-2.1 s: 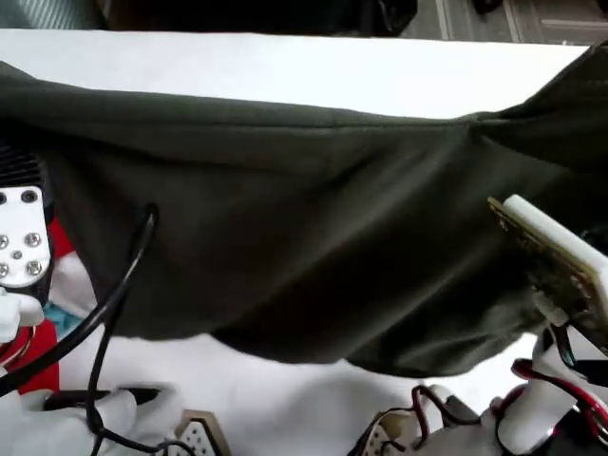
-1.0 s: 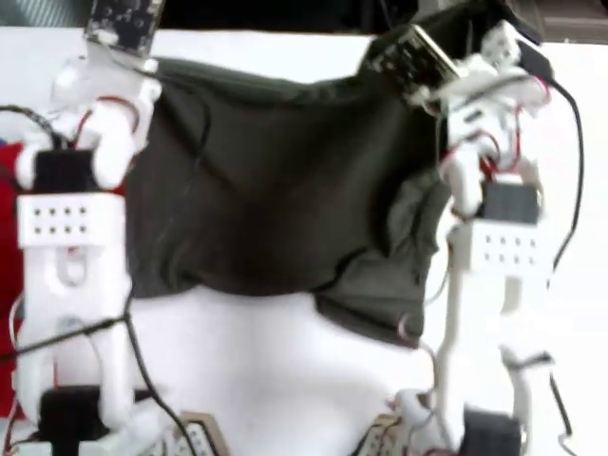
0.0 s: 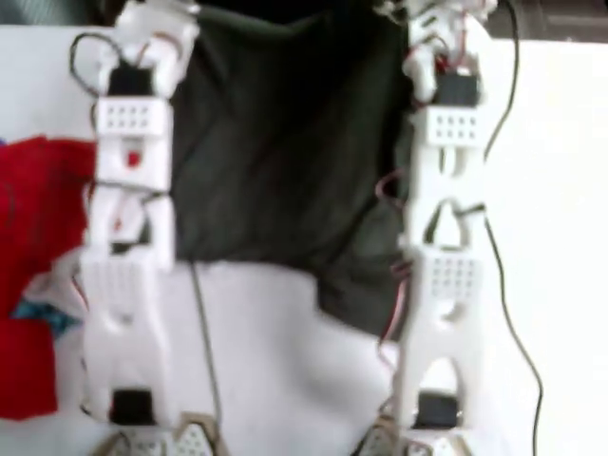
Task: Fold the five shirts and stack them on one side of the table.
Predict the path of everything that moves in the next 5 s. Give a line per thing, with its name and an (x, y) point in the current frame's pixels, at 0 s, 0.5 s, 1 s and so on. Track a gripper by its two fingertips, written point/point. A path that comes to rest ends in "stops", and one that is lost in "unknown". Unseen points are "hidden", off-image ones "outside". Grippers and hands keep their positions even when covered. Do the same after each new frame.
dark olive T-shirt with white print: (292, 155) (304, 178) (309, 199) (308, 211) (307, 217) (307, 214) (317, 179) (330, 125) (319, 134) (317, 196) (309, 228)
left gripper: (187, 31)/(197, 31) (183, 100)/(192, 97) (180, 141)/(188, 138) (172, 169)/(180, 167) (156, 204)/(164, 204) (150, 195)/(158, 194) (130, 107)/(140, 102) (90, 35)/(97, 36) (19, 52)/(11, 57) (0, 102)/(9, 104) (0, 144)/(8, 148)
right gripper: (431, 0)/(442, 0) (416, 48)/(425, 46) (429, 97)/(438, 103) (429, 140)/(436, 147) (419, 221)/(427, 226) (424, 223)/(432, 229) (476, 127)/(485, 136) outside outside outside outside

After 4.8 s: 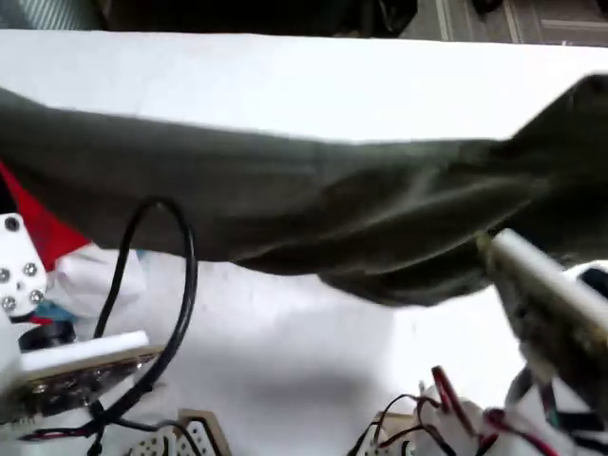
dark olive T-shirt with white print: (318, 197) (295, 276) (295, 271) (308, 269) (333, 258) (366, 242) (320, 242) (318, 223) (310, 187) (317, 195) (326, 182)
left gripper: (0, 133)/(8, 136) (0, 162)/(8, 165) (0, 134)/(8, 137) (3, 82)/(12, 81) (41, 96)/(51, 93) (103, 152)/(113, 150) (182, 144)/(191, 141) (205, 101)/(213, 96) (206, 72)/(214, 68) (206, 106)/(214, 102) (199, 104)/(208, 98)
right gripper: outside outside outside outside outside outside (460, 82)/(471, 79) (438, 45)/(449, 42) (431, 9)/(443, 7) (419, 45)/(429, 43) (434, 17)/(445, 16)

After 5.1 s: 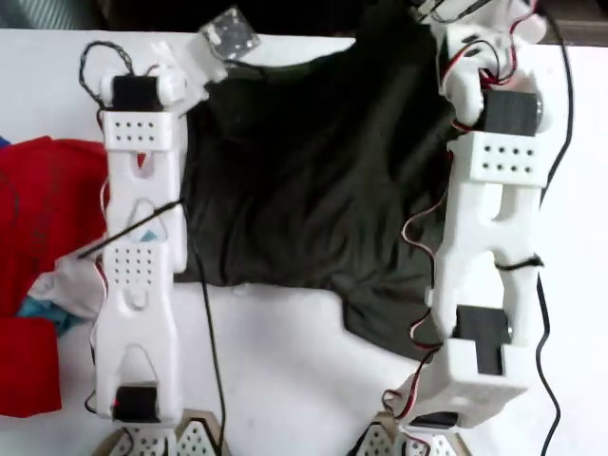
dark olive T-shirt with white print: (328, 179) (338, 163) (351, 164) (362, 180) (377, 179) (388, 170) (361, 153) (353, 151) (371, 162) (351, 242) (339, 228)
left gripper: (198, 102)/(206, 96) (183, 83)/(192, 77) (180, 100)/(189, 93) (175, 155)/(184, 146) (164, 156)/(173, 148) (157, 136)/(166, 128) (143, 98)/(153, 90) (101, 52)/(112, 47) (47, 15)/(59, 15) (42, 38)/(55, 42) (169, 143)/(178, 136)
right gripper: (438, 9)/(449, 8) (460, 0)/(471, 0) outside (504, 6)/(518, 4) (529, 8)/(544, 6) outside outside outside outside outside (490, 62)/(503, 59)

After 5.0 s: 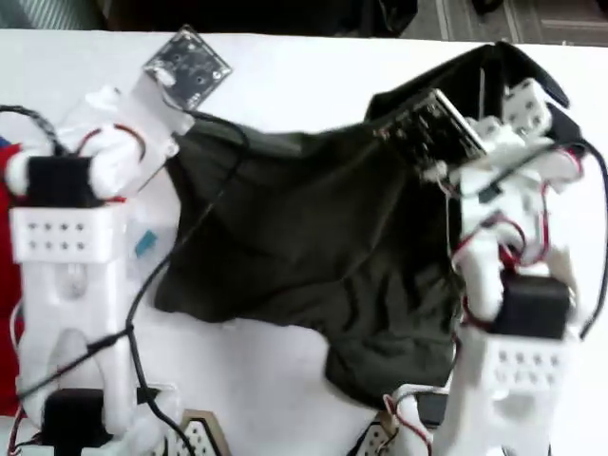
dark olive T-shirt with white print: (339, 228) (320, 213) (307, 200) (304, 220) (305, 243) (306, 255) (306, 263) (308, 267) stops
left gripper: (169, 143)/(178, 136) (191, 113)/(199, 106) (187, 81)/(195, 75) (178, 119)/(187, 113) (175, 179)/(183, 175) (162, 225)/(170, 223) (148, 261)/(156, 260) (136, 277)/(145, 278) (129, 266)/(144, 270) (125, 242)/(148, 247) (126, 219)/(152, 221)
right gripper: (490, 62)/(503, 59) (456, 29)/(468, 26) (443, 13)/(455, 10) (417, 84)/(427, 85) (399, 178)/(406, 183) (412, 240)/(419, 246) (420, 295)/(427, 302) (424, 322)/(431, 329) (432, 315)/(442, 315) (432, 291)/(446, 285) (394, 253)/(411, 257)

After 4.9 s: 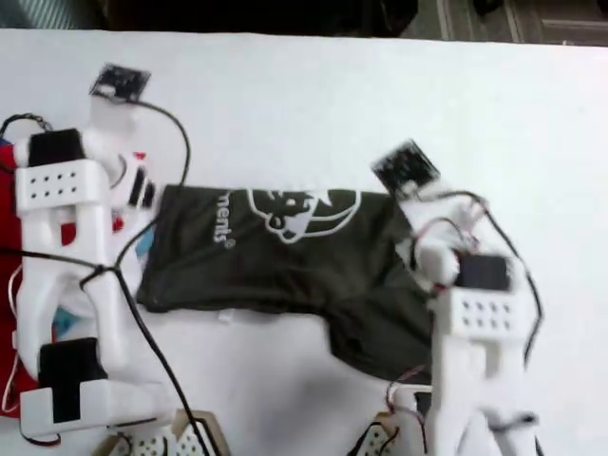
left gripper: (118, 217)/(145, 219) (160, 230)/(181, 227) (153, 218)/(174, 217) (148, 182)/(171, 181) (148, 171)/(172, 171) (230, 211)/(248, 219) (323, 277)/(326, 304) (367, 325)/(365, 352) (385, 337)/(385, 357) (403, 349)/(405, 363) (385, 313)/(388, 325)
right gripper: (399, 254)/(416, 261) (373, 249)/(392, 242) (386, 246)/(404, 240) (391, 243)/(409, 236) (410, 246)/(428, 247) (505, 291)/(525, 293) (551, 340)/(567, 347) (554, 340)/(570, 347) stops

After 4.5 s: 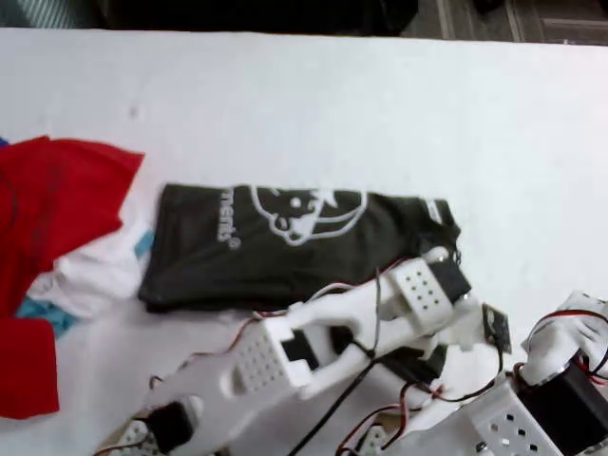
dark olive T-shirt with white print: (313, 267) (309, 261) (304, 256) (299, 250) (299, 250) (299, 250) (299, 250) (299, 250) (295, 250) (300, 250) (318, 248)
left gripper: (403, 349)/(405, 363) (385, 313)/(388, 325) (367, 276)/(372, 287) (350, 240)/(355, 249) (346, 236)/(355, 249) (321, 224)/(334, 237) (274, 214)/(290, 223) (193, 231)/(213, 233) (162, 242)/(177, 241) (178, 230)/(188, 230) (216, 213)/(226, 216)
right gripper: (554, 340)/(570, 347) (556, 338)/(572, 345) (558, 335)/(574, 342) (561, 333)/(577, 340) (563, 328)/(579, 335) (564, 326)/(580, 333) stops

